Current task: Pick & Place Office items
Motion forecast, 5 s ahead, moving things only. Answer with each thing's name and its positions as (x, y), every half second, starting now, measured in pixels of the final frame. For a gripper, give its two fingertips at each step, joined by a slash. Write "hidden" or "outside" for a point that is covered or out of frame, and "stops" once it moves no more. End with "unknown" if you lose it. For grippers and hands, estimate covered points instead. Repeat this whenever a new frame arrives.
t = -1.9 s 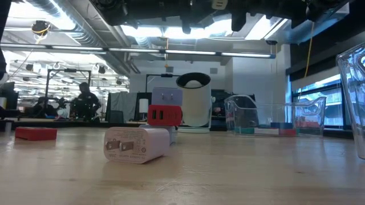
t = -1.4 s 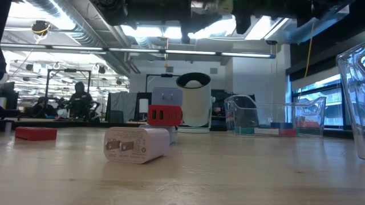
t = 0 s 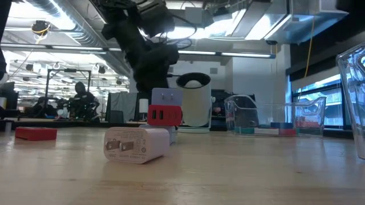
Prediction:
white wall charger: hidden hidden hidden hidden hidden hidden (147, 128) (146, 128) (145, 127) (169, 98) (215, 35)
clear plastic bin: (356, 98) (356, 98) (357, 94) (362, 80) stops
robot's left gripper: (166, 109)/(171, 105) (165, 108)/(166, 110) (164, 107)/(166, 110) (147, 116)/(165, 109) (139, 125)/(161, 120) (135, 136)/(157, 131) (129, 132)/(154, 127) (131, 134)/(153, 131) (130, 136)/(148, 133) (166, 119)/(176, 114) (223, 26)/(228, 15)

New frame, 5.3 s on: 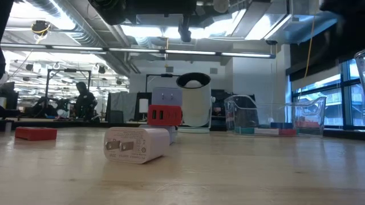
robot's left gripper: (223, 6)/outside (225, 3)/outside outside outside outside outside outside (225, 25)/outside (226, 30)/(233, 3) (226, 39)/(237, 11) (236, 13)/outside
robot's right gripper: (317, 64)/(312, 66) outside/(277, 10) outside outside outside outside outside outside outside outside outside

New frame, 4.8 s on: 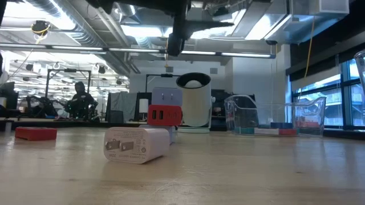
clear plastic bin: (362, 80) (363, 66) (364, 56) stops
robot's left gripper: (235, 23)/outside (233, 13)/outside (230, 25)/outside (230, 29)/outside (225, 37)/(240, 1) (229, 30)/outside (229, 40)/(239, 5) (190, 67)/(204, 46) (171, 57)/(187, 46) (182, 48)/(197, 34) (195, 47)/(209, 27)
robot's right gripper: outside outside outside outside outside outside outside outside (339, 49)/(318, 52) (287, 45)/(282, 44) (260, 29)/(263, 37)

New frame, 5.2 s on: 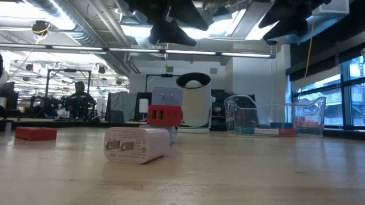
lavender wall charger: (167, 97) (167, 97) (167, 97) (167, 97) (168, 97) (169, 97) (169, 97) (184, 75) (209, 29) (219, 8) (219, 9)
robot's left gripper: (196, 44)/(207, 30) (175, 62)/(173, 55) (162, 76)/(160, 68) (168, 85)/(163, 82) (167, 86)/(169, 83) (170, 97)/(172, 94) (171, 97)/(173, 94) (186, 72)/(189, 70) (212, 24)/(223, 22) outside (215, 3)/outside
robot's right gripper: (259, 29)/(264, 39) (257, 32)/(265, 44) (257, 32)/(265, 44) (257, 32)/(265, 44) (257, 32)/(265, 44) (257, 32)/(265, 44) (258, 32)/(265, 44) (257, 32)/(265, 44) (256, 31)/(264, 43) (256, 29)/(264, 43) outside/(247, 15)

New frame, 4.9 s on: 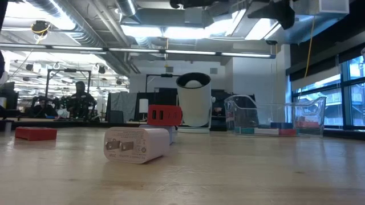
lavender wall charger: (219, 9) (220, 10) (221, 12) (222, 12) (238, 11) (261, 12) hidden hidden hidden hidden hidden
robot's left gripper: (215, 2)/outside (216, 5)/(228, 1) (217, 9)/(229, 5) (216, 7)/(228, 6) (213, 15)/(229, 5) (198, 55)/(214, 46) (180, 76)/(193, 71) (173, 80)/(186, 76) (171, 81)/(191, 65) (125, 87)/(149, 70) (72, 88)/(35, 84)
robot's right gripper: outside/(248, 18) outside/(236, 13) outside/(225, 22) (220, 5)/(223, 16) (227, 7)/(229, 17) outside/(298, 8) outside outside outside outside outside

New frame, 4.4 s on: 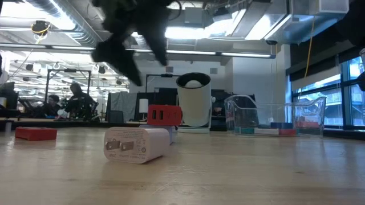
flat red charger: (36, 134) (36, 134) (36, 134) (36, 134) (35, 134) (48, 125) (125, 81) (197, 8) hidden hidden (212, 1)
robot's left gripper: (141, 85)/(165, 66) (76, 89)/(55, 83) (58, 103)/(14, 108) (49, 135)/outside (48, 142)/(5, 147) (43, 140)/(23, 142) (133, 88)/(125, 88) (198, 13)/(202, 11) outside outside outside
robot's right gripper: outside outside outside outside outside outside outside outside/(268, 12) outside outside outside

